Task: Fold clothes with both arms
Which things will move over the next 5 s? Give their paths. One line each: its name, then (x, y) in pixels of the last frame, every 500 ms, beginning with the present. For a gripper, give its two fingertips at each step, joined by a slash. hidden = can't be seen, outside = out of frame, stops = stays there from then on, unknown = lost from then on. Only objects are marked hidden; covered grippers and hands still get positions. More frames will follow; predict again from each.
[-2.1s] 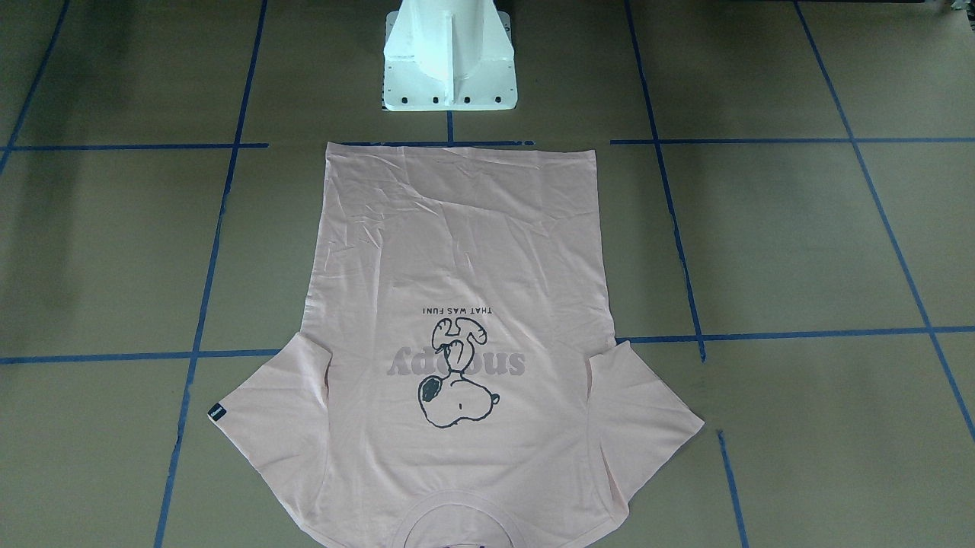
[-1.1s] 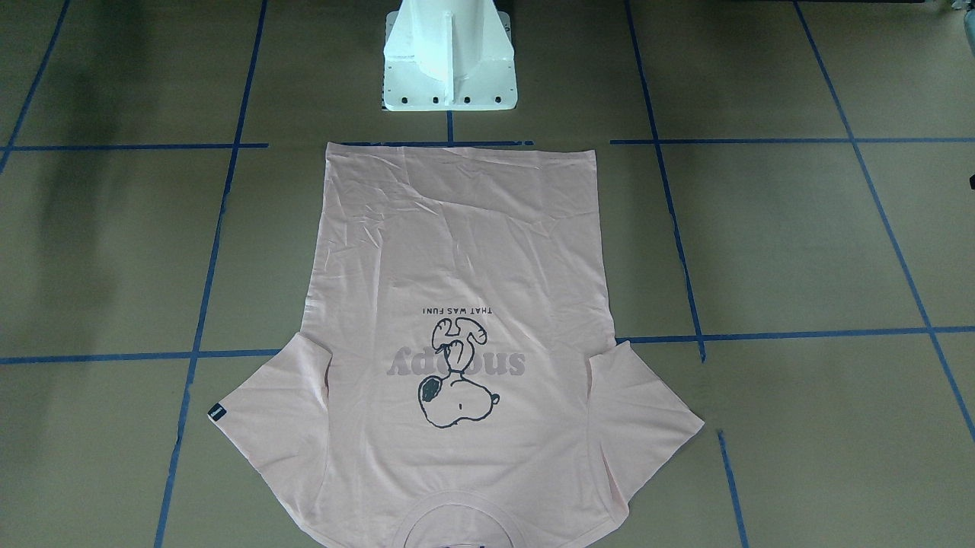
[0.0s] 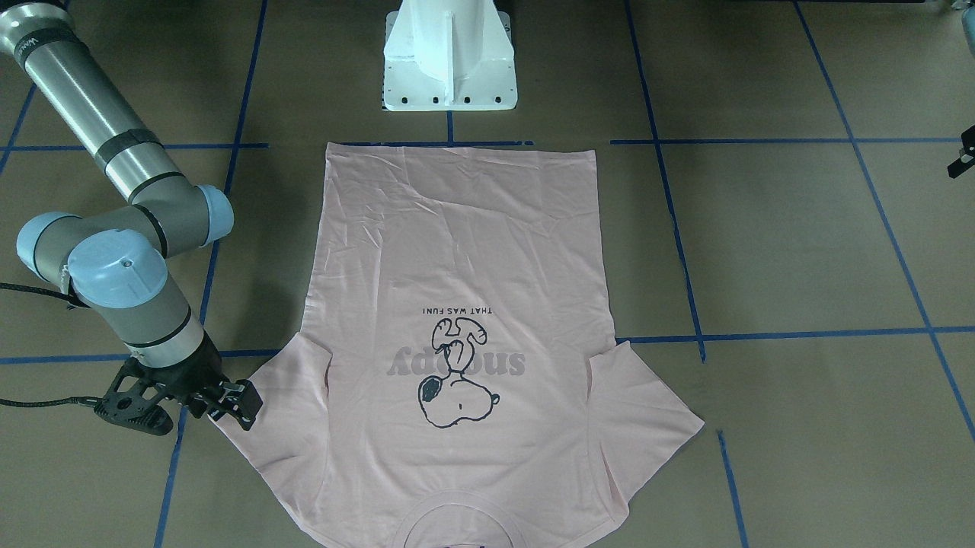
robot's left gripper: outside/(953, 177) outside/(953, 177) outside/(953, 177) outside/(950, 175) outside/(949, 173) outside/(931, 203) (808, 329)/(753, 313) (736, 420)/(683, 413) (721, 438)/(679, 434) (700, 433)/(675, 430) (677, 433)/(676, 433)
robot's right gripper: (250, 427)/(205, 417) (242, 431)/(203, 421) (234, 427)/(232, 426) (290, 428)/(289, 428) (346, 434)/(342, 433) (393, 414)/(353, 409) (353, 334)/(296, 335) (287, 284)/(233, 287) (274, 280)/(222, 281) (279, 281)/(226, 282) (283, 280)/(231, 281)

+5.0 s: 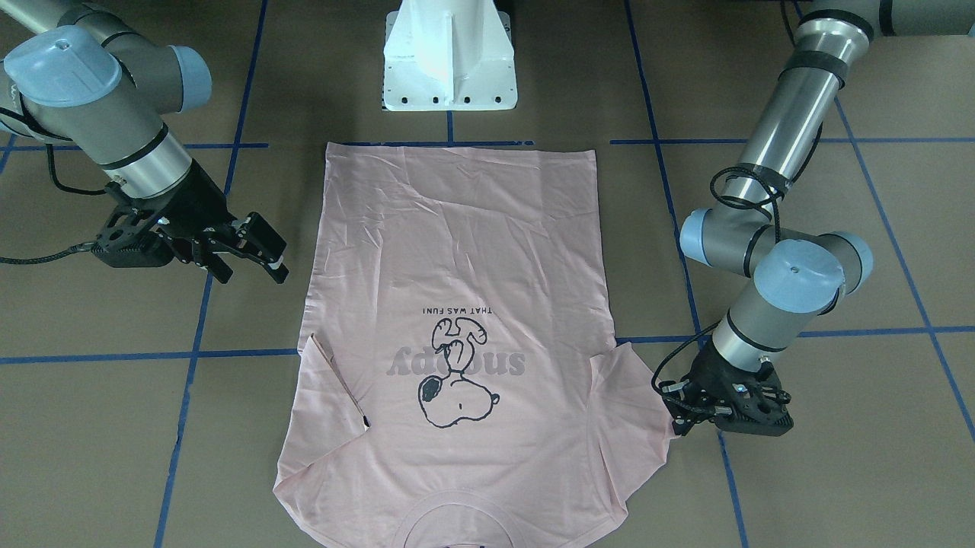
robot's left gripper: (677, 433)/(676, 433) (613, 430)/(611, 430) (580, 441)/(579, 441) (582, 437)/(569, 436) (599, 363)/(557, 356) (598, 288)/(557, 280) (592, 275)/(552, 269) (589, 272)/(548, 266) (587, 270)/(546, 264) (585, 268)/(544, 262) (570, 223)/(533, 222)
robot's right gripper: (283, 280)/(231, 281) (284, 279)/(232, 280) (284, 281)/(232, 281) (293, 276)/(242, 277) (341, 230)/(296, 226) (353, 168)/(315, 163) (362, 148)/(330, 137) (357, 153)/(327, 140) (350, 152)/(333, 144) (340, 149)/(340, 149) (343, 143)/(343, 142)

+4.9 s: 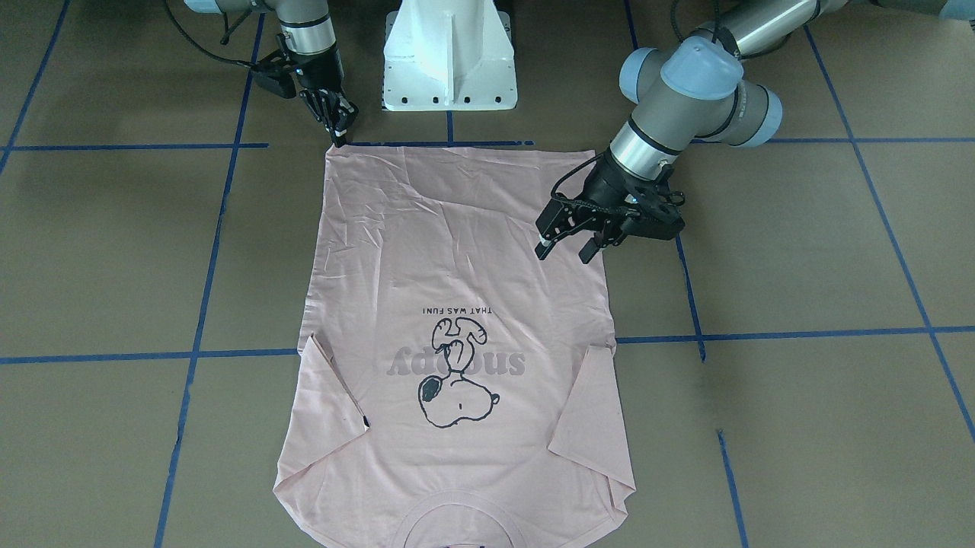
pink Snoopy T-shirt: (459, 359) (459, 359) (459, 359) (459, 359) (459, 359) (459, 358) (459, 356) (458, 347) (456, 297) (457, 320) (458, 343)
robot's left gripper: (572, 244)/(533, 242) (585, 171)/(550, 173) (600, 145)/(566, 153) (597, 144)/(566, 152) (600, 149)/(571, 157) (591, 154)/(580, 157) (584, 152)/(583, 152) (570, 108)/(570, 108) (561, 62)/(560, 62) (559, 123)/(559, 124) (607, 194)/(606, 194)
robot's right gripper: (342, 145)/(342, 145) (344, 140)/(344, 140) (346, 138)/(345, 138) (346, 136)/(346, 136) (346, 136)/(346, 136) (346, 136)/(346, 136) (345, 136)/(344, 135) (337, 112)/(337, 112) (319, 90)/(319, 90) (308, 156)/(308, 156) (291, 235)/(291, 235)

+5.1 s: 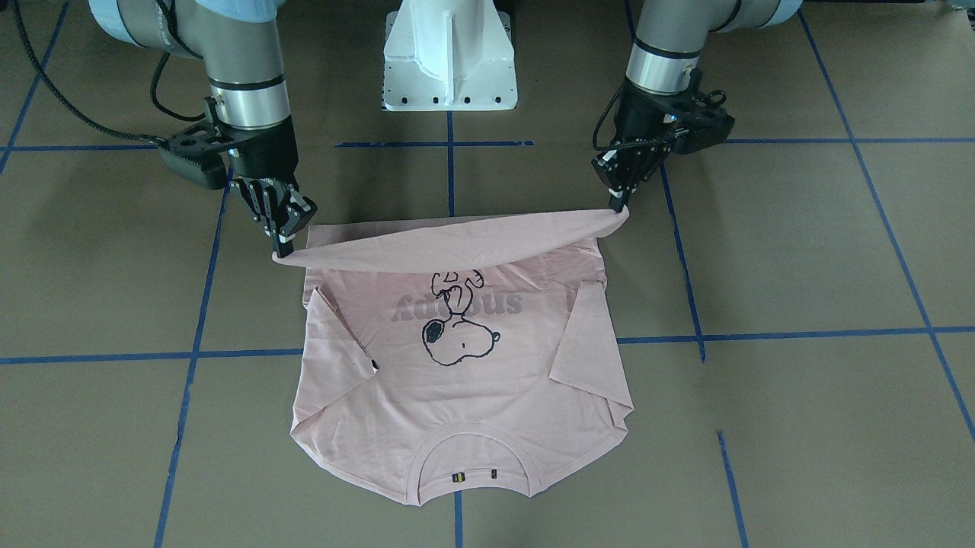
pink Snoopy T-shirt: (459, 350) (460, 361) (461, 366) stops
robot's left gripper: (617, 211)/(617, 212) (637, 274)/(636, 274) (646, 323)/(645, 323) (642, 359)/(641, 359) (635, 390)/(634, 390) (634, 400)/(632, 401) (633, 403)/(630, 404) (633, 400)/(627, 403) (630, 398)/(623, 401) (635, 383)/(627, 386) (632, 377)/(623, 380)
robot's right gripper: (285, 257)/(285, 256) (279, 339)/(279, 339) (282, 398)/(282, 398) (291, 426)/(290, 426) (304, 434)/(304, 434) (305, 438)/(305, 438) (298, 449)/(298, 448) (305, 444)/(304, 444) (320, 443)/(299, 432) (344, 320)/(318, 311) (336, 279)/(303, 267)

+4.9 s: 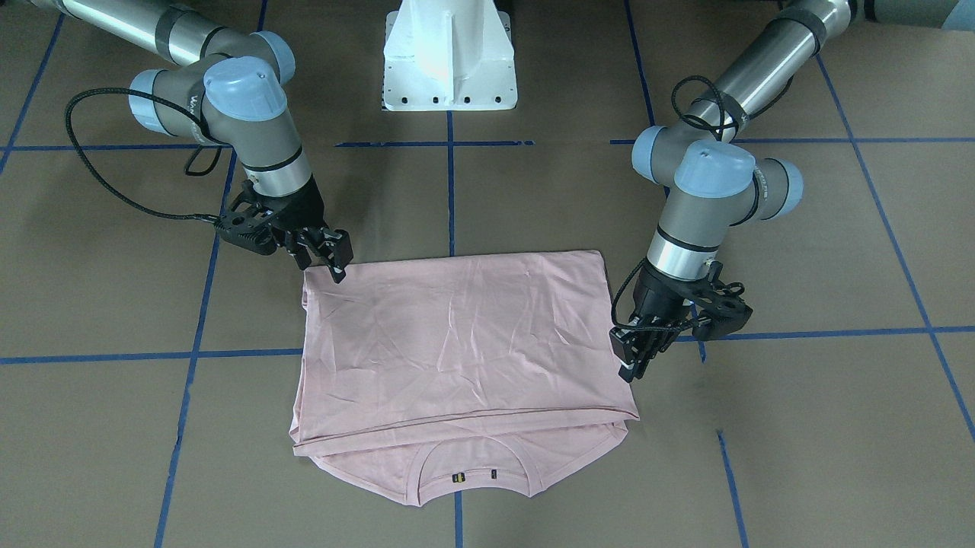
pink Snoopy T-shirt: (462, 370) (462, 370) (462, 370) (447, 353) (432, 335) (410, 292) (385, 239) (370, 209) stops
robot's left gripper: (633, 378)/(624, 381) (629, 376)/(620, 379) (630, 376)/(621, 380) (631, 377)/(621, 380) (628, 376)/(619, 379) (621, 368)/(612, 371) (572, 322)/(562, 323) (542, 277)/(531, 279) (538, 210)/(514, 216) (529, 186)/(505, 193) (531, 187)/(506, 195)
robot's right gripper: (341, 281)/(310, 270) (332, 279)/(300, 266) (329, 278)/(302, 267) (314, 273)/(314, 273) (303, 230)/(302, 230) (304, 115)/(303, 114) (330, 52)/(321, 50) (352, 62)/(316, 56) (333, 147)/(294, 141) (329, 172)/(288, 168) (325, 188)/(284, 181)

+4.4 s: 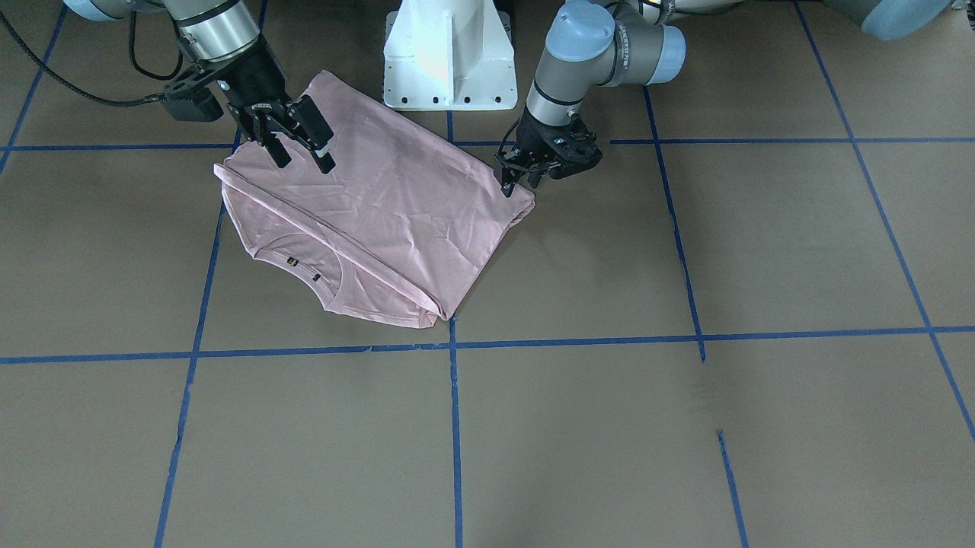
pink Snoopy T-shirt: (370, 209) (370, 209) (370, 209) (371, 209) (376, 213) (407, 244) (447, 286) (488, 327) (494, 333) stops
robot's left gripper: (531, 188)/(506, 196) (530, 186)/(506, 194) (532, 192)/(510, 199) (531, 197)/(515, 202) (535, 213)/(534, 213) (558, 270)/(558, 270) (616, 428)/(615, 429) (589, 378)/(568, 384) (579, 332)/(559, 338) stops
robot's right gripper: (329, 171)/(288, 167) (325, 186)/(284, 180) (325, 191)/(284, 184) (324, 194)/(283, 186) (325, 196)/(285, 187) (325, 196)/(285, 188) (325, 195)/(284, 186) (374, 183)/(332, 179) (423, 211)/(384, 201) (420, 223)/(387, 212) (414, 224)/(398, 219)

